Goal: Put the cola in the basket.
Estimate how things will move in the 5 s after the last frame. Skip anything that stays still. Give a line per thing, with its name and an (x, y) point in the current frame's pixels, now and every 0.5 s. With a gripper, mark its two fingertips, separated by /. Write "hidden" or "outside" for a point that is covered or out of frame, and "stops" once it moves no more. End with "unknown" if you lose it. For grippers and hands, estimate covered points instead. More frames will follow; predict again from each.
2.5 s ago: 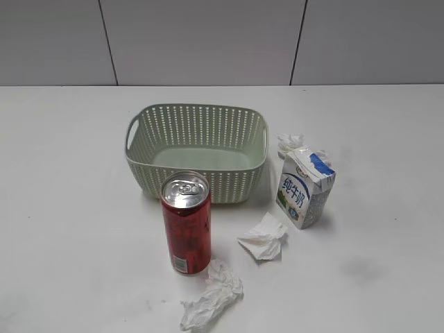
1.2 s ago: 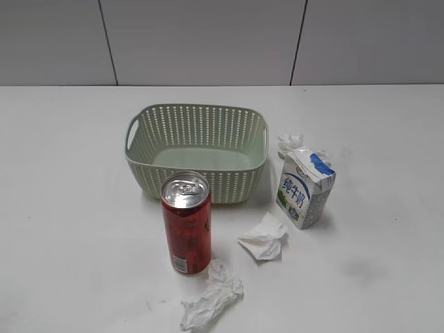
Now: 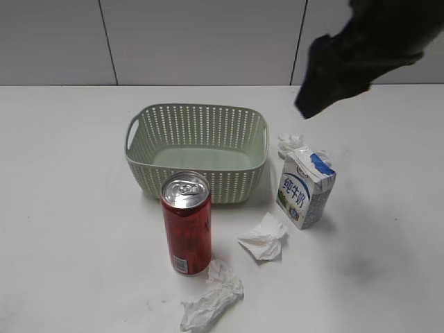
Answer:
red cola can: (187, 223) (187, 223) (187, 223) (187, 223) (187, 223) (187, 225) (188, 189) (157, 106) (180, 91) (186, 104) (194, 111)
robot's right gripper: (305, 105)/(341, 87) (179, 192)/(214, 158) (174, 206)/(205, 172) (173, 220)/(203, 188) (172, 233)/(202, 201) (174, 230)/(202, 203) (176, 196)/(203, 168) (140, 66)/(171, 37) (169, 77)/(195, 50) (170, 101)/(194, 76) (177, 104)/(203, 88)

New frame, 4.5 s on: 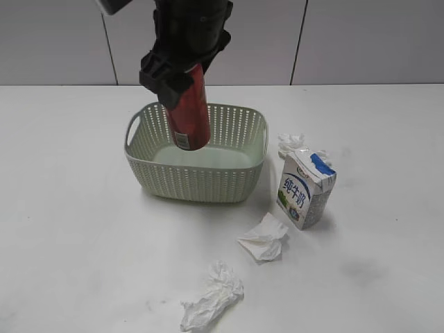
red cola can: (186, 105) (194, 111) (196, 126) (195, 130) stops
robot's right gripper: (170, 103)/(194, 77) (178, 104)/(204, 88) (183, 117)/(206, 101) (185, 125)/(205, 106) (185, 129)/(205, 110) (180, 128)/(203, 107) (170, 43)/(201, 24) (259, 21)/(293, 13) (354, 17)/(392, 14) (426, 38)/outside outside

